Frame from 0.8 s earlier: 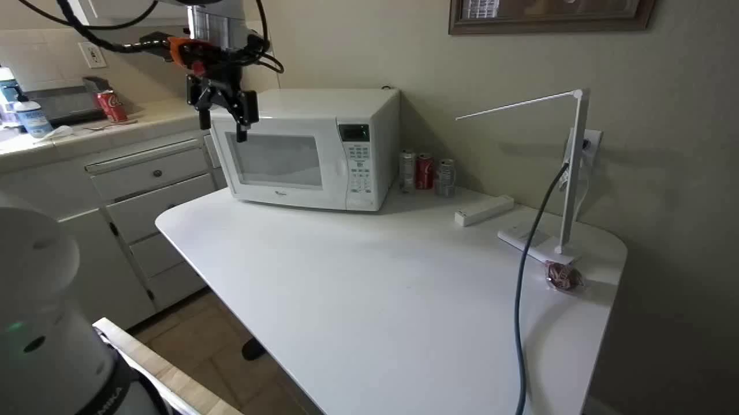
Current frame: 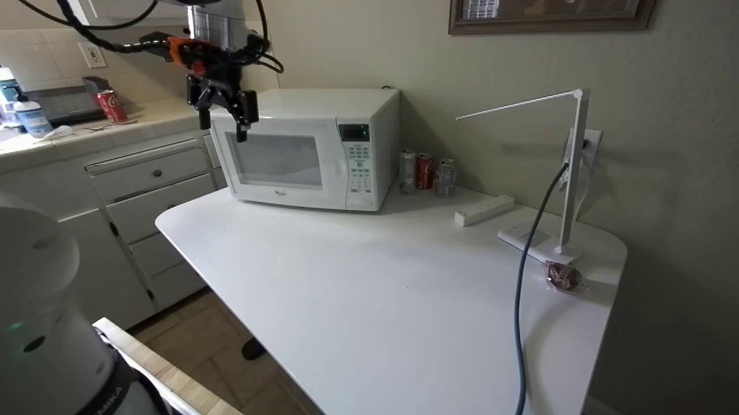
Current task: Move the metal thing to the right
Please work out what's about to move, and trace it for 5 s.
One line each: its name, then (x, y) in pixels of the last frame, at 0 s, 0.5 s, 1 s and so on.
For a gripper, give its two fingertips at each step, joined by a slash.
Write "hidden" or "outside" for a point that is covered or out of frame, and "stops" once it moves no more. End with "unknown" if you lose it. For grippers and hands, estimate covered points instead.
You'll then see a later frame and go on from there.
gripper: (242, 142)/(208, 131) (282, 112)/(252, 100) (366, 69)/(339, 63) (432, 61)/(404, 65) (433, 60)/(406, 64) (445, 59)/(416, 63) (463, 70)/(443, 74) (472, 82)/(470, 83) (475, 94)/(474, 95) (479, 104)/(479, 104) (481, 109)/(481, 109)

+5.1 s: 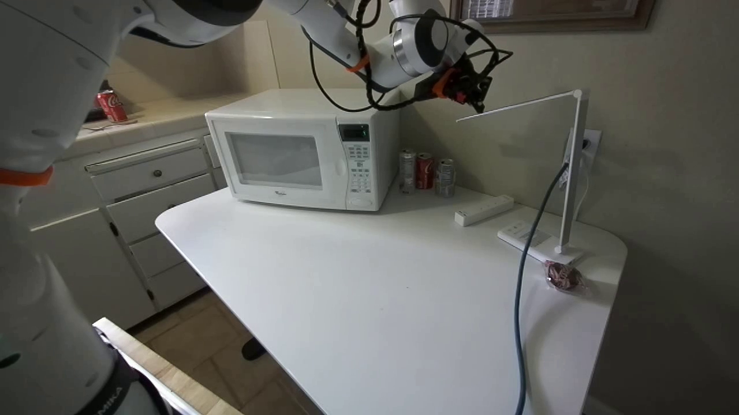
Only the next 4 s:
white metal desk lamp: (550, 188) (550, 190) (550, 191) (553, 194) (565, 199) (570, 200) stops
gripper: (482, 109)/(481, 109) (486, 119)/(486, 120) (497, 132)/(496, 132) (507, 145)/(507, 145) (522, 154)/(522, 154) (524, 149)/(524, 149) (483, 129)/(481, 130) (470, 109)/(446, 113) (466, 101)/(428, 103)

